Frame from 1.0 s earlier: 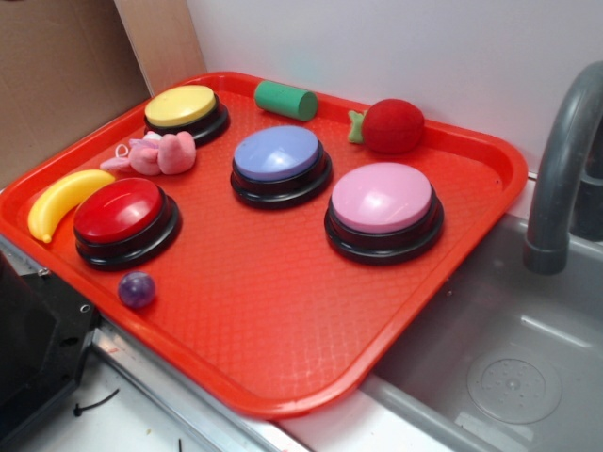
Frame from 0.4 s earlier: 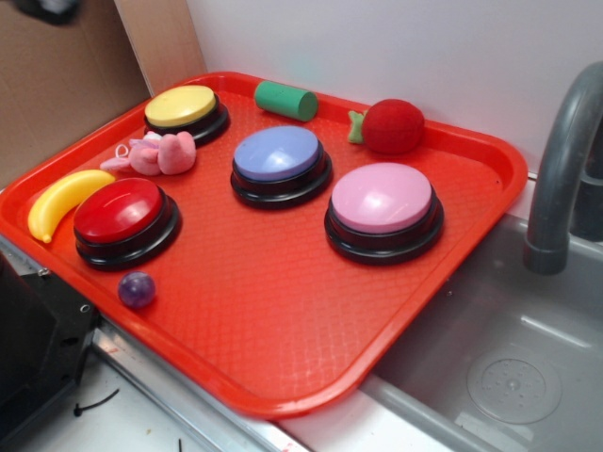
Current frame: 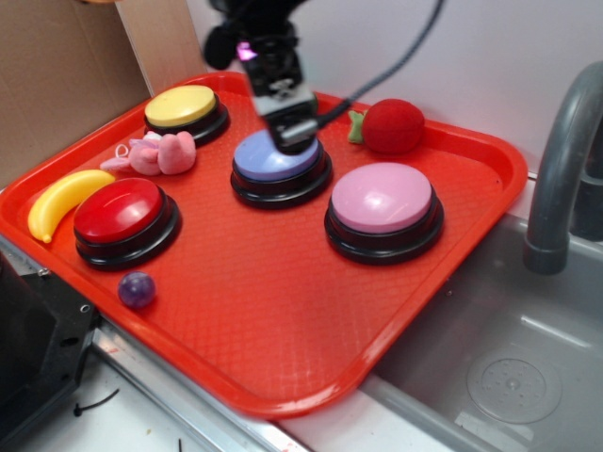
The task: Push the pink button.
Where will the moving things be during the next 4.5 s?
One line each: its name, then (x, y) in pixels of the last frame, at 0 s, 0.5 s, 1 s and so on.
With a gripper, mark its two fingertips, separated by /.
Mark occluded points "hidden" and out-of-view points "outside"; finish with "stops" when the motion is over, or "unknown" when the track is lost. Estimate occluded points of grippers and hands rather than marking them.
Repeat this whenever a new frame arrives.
robot's right gripper: (272, 69)/(301, 124) (352, 120)/(367, 170) (376, 163)/(384, 213) (334, 158)/(342, 205) (319, 136)/(330, 183) (277, 103)/(292, 150) (263, 91)/(279, 138) (257, 60)/(275, 104) (262, 35)/(284, 77) (267, 19)/(289, 59)

